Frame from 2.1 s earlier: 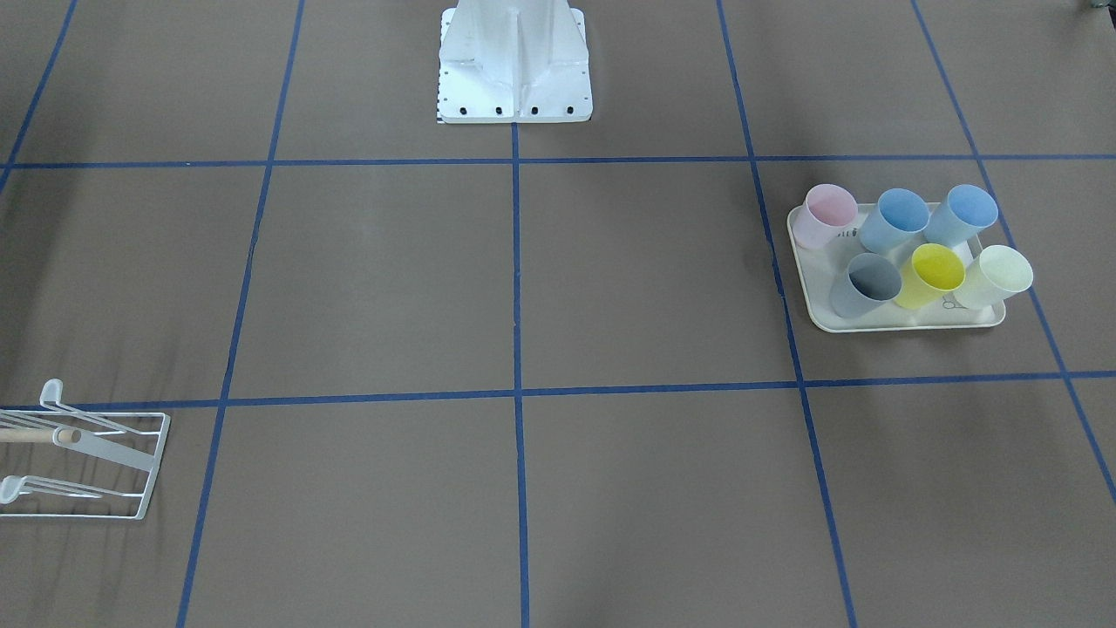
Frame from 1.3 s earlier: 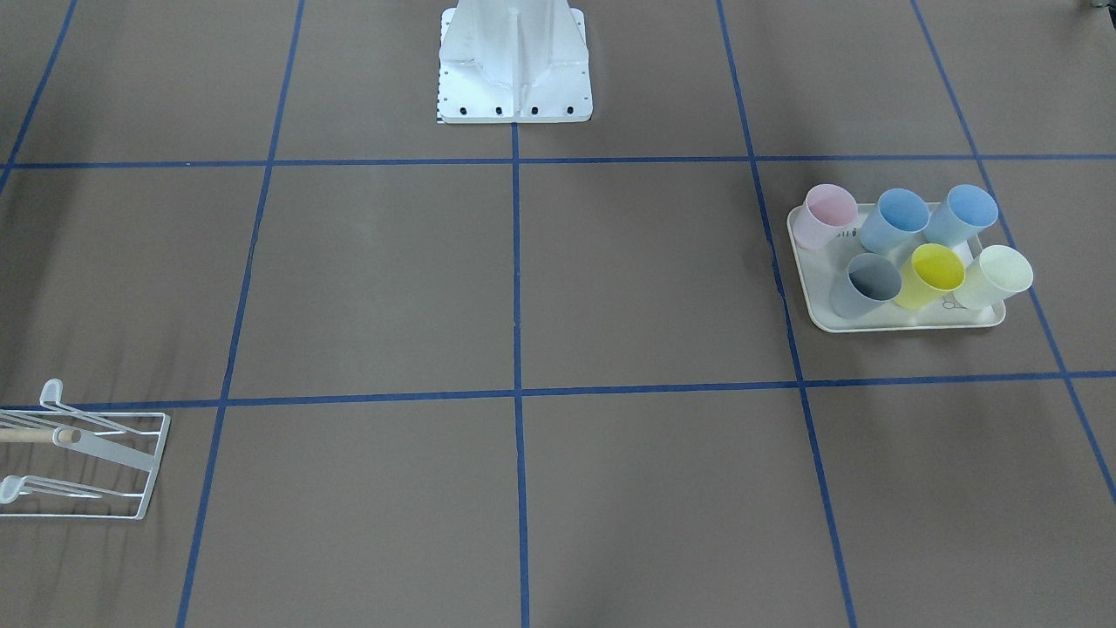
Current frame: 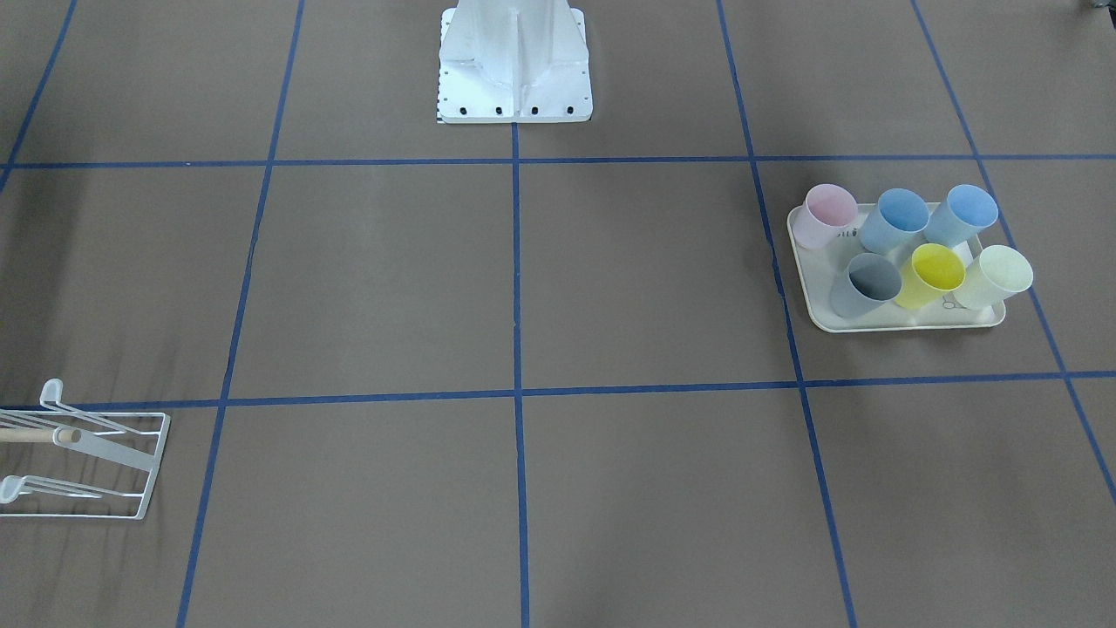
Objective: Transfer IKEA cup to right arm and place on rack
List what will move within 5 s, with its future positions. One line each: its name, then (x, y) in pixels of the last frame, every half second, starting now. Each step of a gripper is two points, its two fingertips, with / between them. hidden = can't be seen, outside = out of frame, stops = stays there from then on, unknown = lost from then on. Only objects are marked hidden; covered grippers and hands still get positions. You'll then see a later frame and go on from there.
white plastic cup: (996, 277) (996, 277) (996, 277) (996, 277) (996, 277) (996, 277) (996, 277) (1013, 285) (1046, 300) (1079, 315) (1069, 333)
robot's left gripper: outside outside outside/(1114, 279) outside/(1071, 276) (1102, 283)/(1041, 269) (1060, 286)/(1006, 271) (1042, 285)/(996, 273) (1022, 284)/(996, 277) (1011, 279)/(1008, 278) (1082, 284)/(1081, 284) outside
robot's right gripper: outside outside outside outside (33, 285)/outside (103, 287)/(13, 313) (152, 283)/(64, 308) (195, 284)/(107, 307) (199, 283)/(111, 306) (215, 286)/(127, 307) (288, 303)/(199, 315)

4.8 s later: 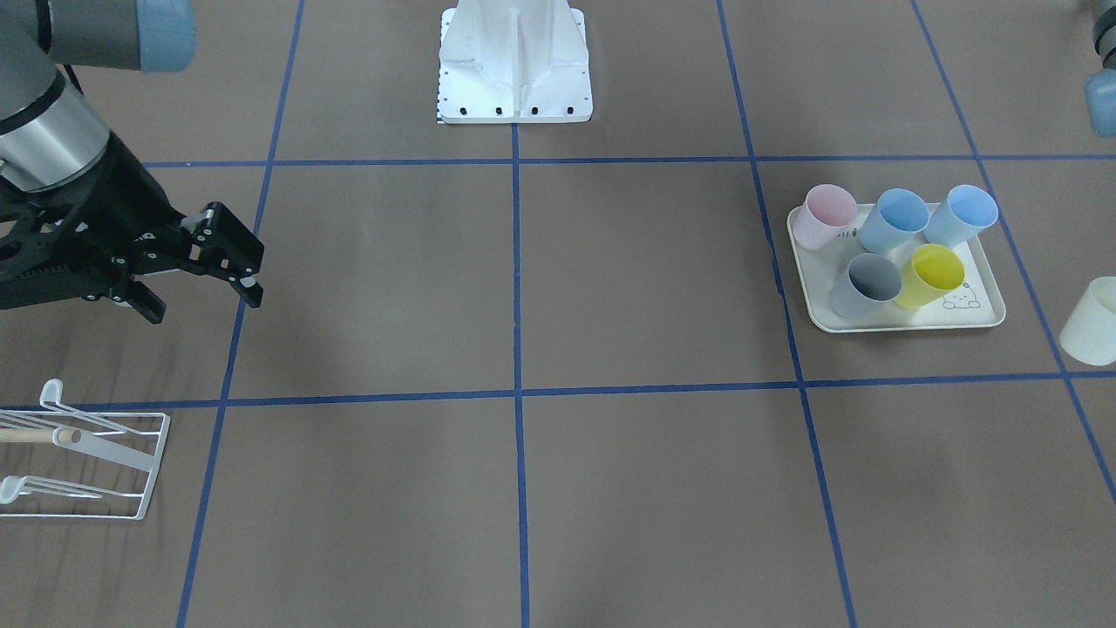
white plastic cup: (1097, 323) (1036, 347) (954, 350) (825, 310) (716, 279) (651, 264) (612, 253) (582, 245) (564, 242) (552, 241) (540, 240)
robot's left gripper: outside outside (951, 345)/(951, 345) (755, 310)/(755, 310) (722, 279)/(722, 279) (648, 269)/(649, 268) (611, 256)/(612, 256) (575, 249)/(576, 248) (550, 244)/(551, 244) (533, 247)/(534, 246) (530, 243)/(531, 242)
robot's right gripper: (254, 297)/(165, 313) (329, 307)/(240, 315) (427, 302)/(350, 314) (499, 279)/(438, 298) (524, 267)/(481, 295) (546, 242)/(511, 276) (547, 241)/(514, 274) (549, 239)/(517, 271) (550, 241)/(519, 271) stops

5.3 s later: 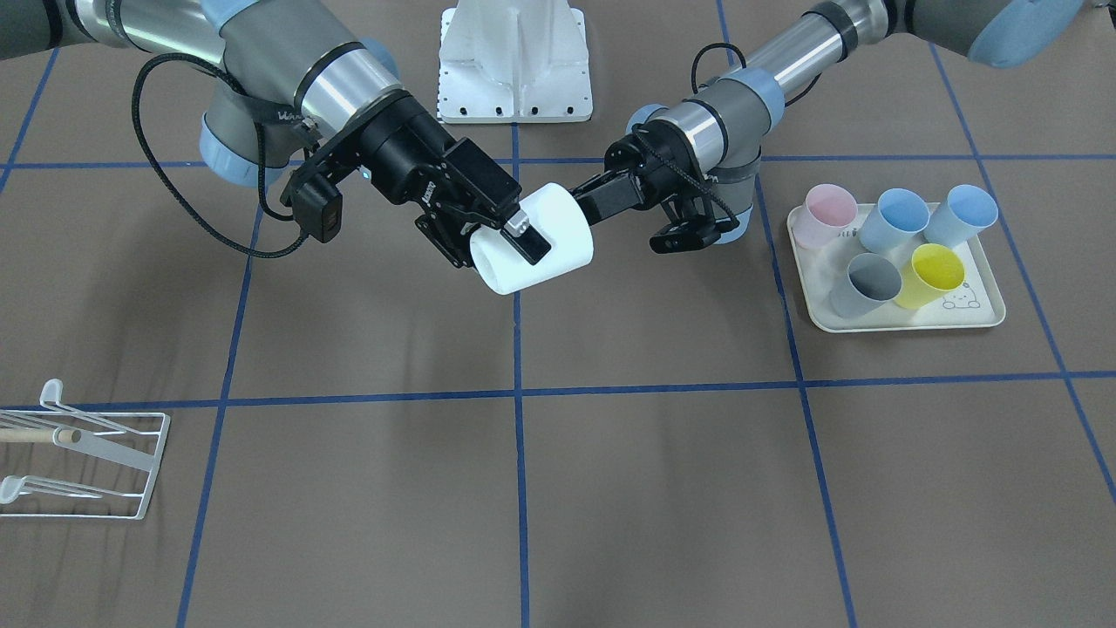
white plastic cup: (532, 239) (523, 245) (514, 250) (505, 256) (315, 315) (107, 380) hidden hidden hidden hidden hidden
robot's left gripper: (528, 240)/(529, 240) (526, 239)/(527, 239) (520, 241)/(529, 239) (520, 240)/(558, 231) (522, 241)/(560, 229) (522, 243)/(540, 209) (526, 261)/(527, 218) (541, 286)/(532, 244) (547, 291)/(536, 249) stops
robot's right gripper: (542, 255)/(512, 284) (543, 255)/(512, 284) (541, 272)/(518, 290) (522, 282)/(501, 301) (372, 352)/(354, 369) (133, 416)/(103, 431) outside outside outside outside outside

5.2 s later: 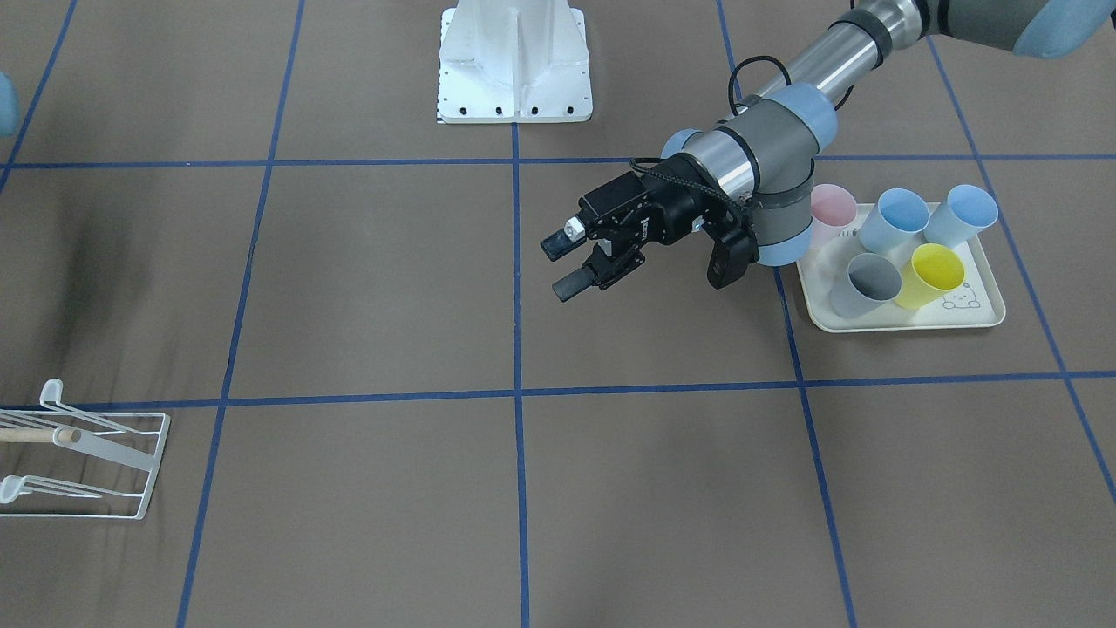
robot's left gripper: (556, 294)/(545, 254) (556, 294)/(546, 255) (560, 296)/(549, 257) (561, 296)/(551, 257) (559, 295)/(549, 256) (560, 294)/(550, 256) (559, 293)/(549, 254) (562, 294)/(552, 255) (576, 296)/(567, 260) (588, 297)/(581, 262) (596, 296)/(590, 262)

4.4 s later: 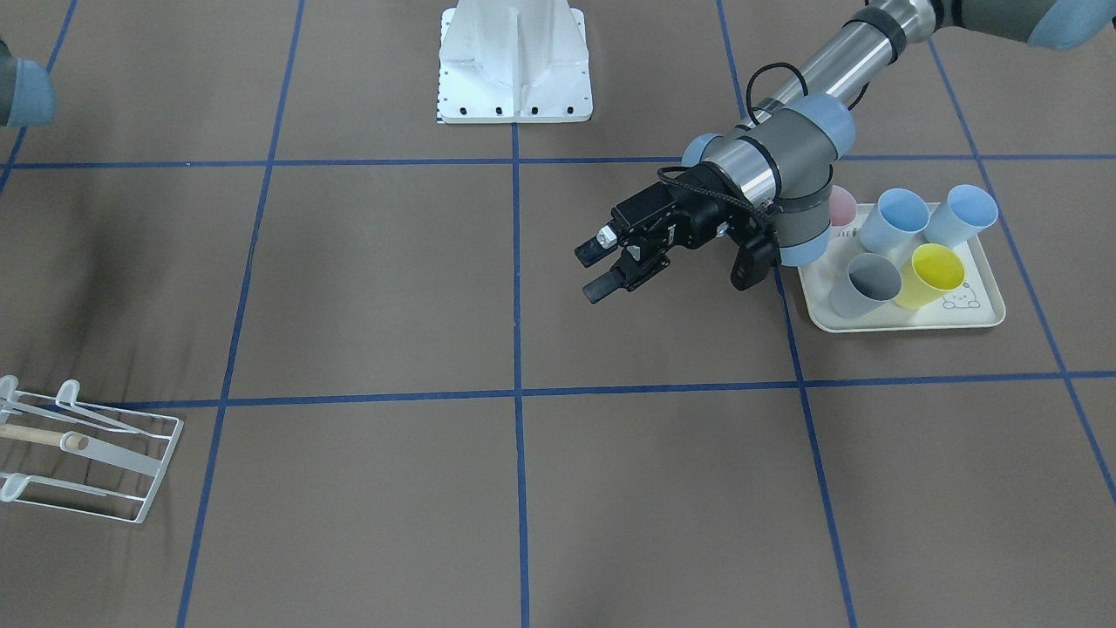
robot's left gripper: (586, 296)/(579, 261) (593, 297)/(586, 263) (600, 297)/(594, 262) stops

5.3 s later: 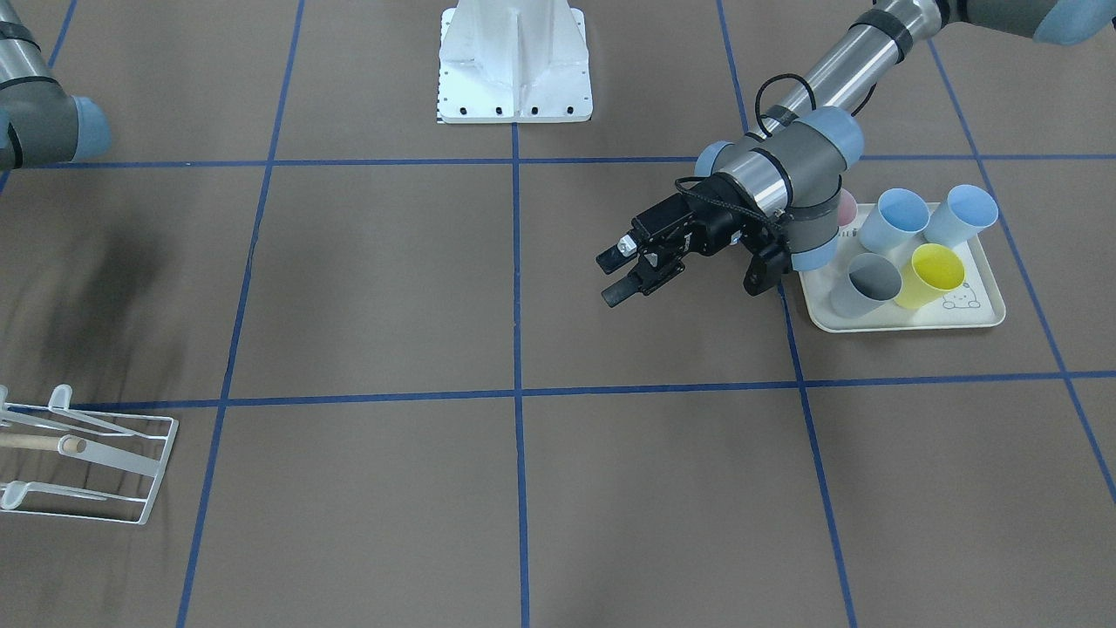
robot's left gripper: (604, 300)/(600, 268) (604, 300)/(600, 268) (604, 299)/(600, 267) (605, 291)/(600, 257) (708, 293)/(702, 254) (903, 304)/(880, 260) (1053, 317)/(1011, 282) outside/(1095, 326) (1106, 318)/(1034, 301) (1031, 297)/(968, 277) (1004, 286)/(945, 266)
robot's right gripper: outside outside outside outside outside outside (7, 252)/outside (77, 229)/(30, 258) (103, 229)/(56, 258) stops

